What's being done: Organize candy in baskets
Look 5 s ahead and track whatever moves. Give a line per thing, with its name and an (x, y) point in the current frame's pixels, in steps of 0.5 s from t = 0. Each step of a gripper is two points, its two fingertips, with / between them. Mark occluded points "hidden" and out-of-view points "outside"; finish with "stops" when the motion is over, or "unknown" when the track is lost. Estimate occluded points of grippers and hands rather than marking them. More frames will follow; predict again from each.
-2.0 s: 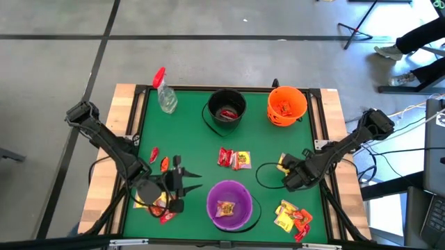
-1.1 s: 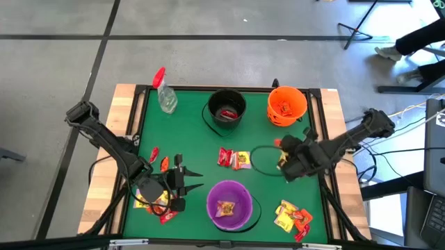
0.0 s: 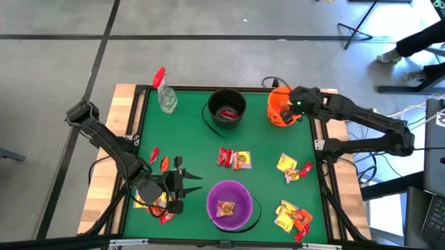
robot's right gripper: (291, 103)/(291, 103) (294, 104)/(295, 104) (287, 114)/(291, 111) (286, 141)/(287, 139) (300, 160)/(301, 157) (306, 174)/(307, 170) (300, 174)/(307, 167) (293, 171)/(303, 167) (290, 176)/(299, 170) (309, 181)/(310, 170) (309, 175)/(309, 164)

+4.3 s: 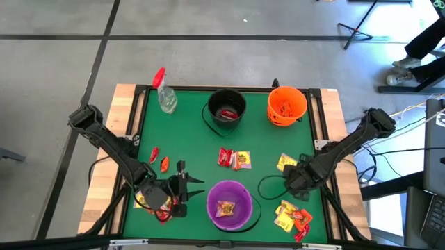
red wrapped candy: hidden hidden hidden hidden hidden hidden hidden (234, 93) (234, 101) (229, 110) (227, 114)
robot's right gripper: (298, 186)/(300, 175) (308, 180)/(308, 169) (305, 177)/(305, 166) (308, 172)/(308, 168) (300, 167)/(300, 166) (265, 152)/(265, 151) (238, 125)/(238, 124) (233, 93)/(233, 93) (235, 100)/(237, 96) (256, 124)/(259, 115) (275, 142)/(277, 133)

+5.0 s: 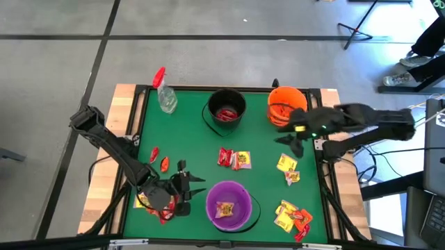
yellow and pink candy packet: (292, 178) (292, 178) (292, 178) (292, 178) (287, 175) (253, 192) (242, 196) (232, 201) stops
robot's right gripper: (275, 142)/(277, 133) (287, 174)/(289, 168) (290, 184)/(294, 177) (293, 182)/(295, 178) (287, 177)/(287, 176) (255, 194)/(255, 194) (236, 198)/(236, 197) (239, 199)/(237, 192) (275, 164)/(277, 158) (283, 167)/(289, 159) (282, 169)/(287, 163)

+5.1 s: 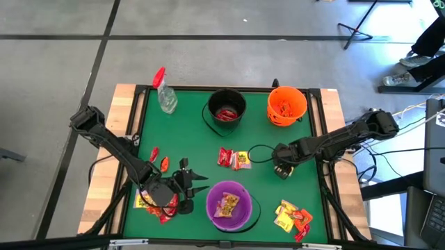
yellow candy packet: (286, 163) (270, 164) (253, 178) (236, 192) (230, 200) (224, 202) stops
robot's left gripper: (208, 180)/(209, 187) (208, 180)/(209, 187) (208, 180)/(208, 187) (208, 180)/(208, 187) (208, 180)/(208, 187) (202, 179)/(203, 186) (168, 163)/(171, 168) (163, 165)/(166, 170) (158, 163)/(163, 169) (159, 166)/(165, 174) (157, 167)/(162, 172)
robot's right gripper: (282, 169)/(287, 164) (270, 164)/(270, 163) (249, 167)/(249, 166) (237, 190)/(237, 189) (233, 198)/(233, 193) (235, 200)/(233, 190) (237, 194)/(236, 185) stops

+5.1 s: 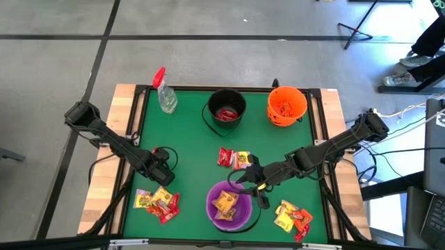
orange wrapped candy: hidden hidden (196, 174) (202, 177) (203, 180) (204, 181) (208, 182) (208, 181) (208, 179) (208, 177) (209, 172)
robot's left gripper: (158, 168)/(162, 171) (171, 172)/(171, 173) (197, 181)/(197, 183) (202, 186)/(202, 187) (204, 188)/(204, 189) (205, 188)/(205, 190) (210, 187)/(210, 188) (210, 187)/(210, 189) (208, 182)/(207, 190) (208, 180)/(207, 190) (200, 174)/(200, 184)
robot's right gripper: (238, 193)/(236, 184) (234, 189)/(232, 179) (225, 190)/(223, 180) (219, 195)/(216, 179) (209, 187)/(208, 171) (208, 186)/(207, 171) (206, 185)/(205, 173) (205, 182)/(205, 174) (205, 180)/(205, 173) (206, 175)/(206, 171) (207, 168)/(208, 166)

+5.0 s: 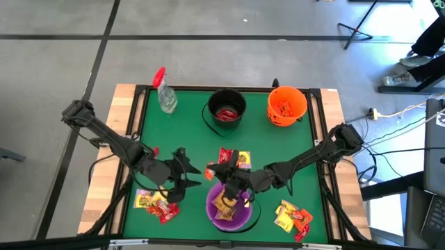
orange wrapped candy: (209, 172) (220, 158) (248, 126) (261, 119) (274, 113) (278, 110) stops
robot's left gripper: (200, 174)/(200, 184) (192, 177)/(192, 187) (185, 170)/(186, 180) (188, 174)/(189, 183) (191, 170)/(192, 179) (177, 157)/(181, 164) (161, 151)/(167, 156) (154, 153)/(160, 157) (153, 153)/(159, 157) (150, 155)/(156, 158) (148, 156)/(154, 159)
robot's right gripper: (207, 168)/(208, 166) (220, 153)/(220, 151) (248, 127)/(248, 125) (272, 105)/(273, 104) (289, 96)/(294, 92) (279, 104)/(283, 98) (275, 127)/(273, 118) (251, 149)/(251, 137) (242, 165)/(241, 153) (239, 166)/(239, 154) (238, 167)/(238, 155)

